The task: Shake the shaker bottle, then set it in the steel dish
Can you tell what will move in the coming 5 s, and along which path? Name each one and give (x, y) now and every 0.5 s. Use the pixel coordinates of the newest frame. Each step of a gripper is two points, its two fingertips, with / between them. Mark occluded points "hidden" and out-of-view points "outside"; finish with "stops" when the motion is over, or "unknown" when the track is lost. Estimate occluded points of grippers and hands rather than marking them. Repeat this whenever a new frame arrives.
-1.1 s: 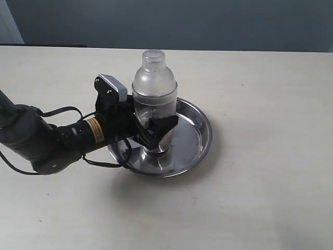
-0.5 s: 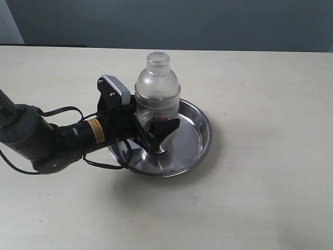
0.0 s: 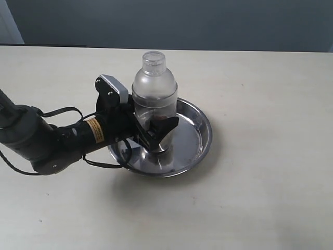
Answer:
clear plastic shaker bottle: (155, 103) (156, 106) (153, 105) (150, 105) (147, 105) stops
robot's left gripper: (154, 96)/(178, 115) (154, 96)/(181, 118) (148, 94)/(169, 118) (141, 83)/(160, 111) (119, 74)/(134, 100) (77, 34)/(84, 41) outside (10, 14)/(10, 14) outside outside outside

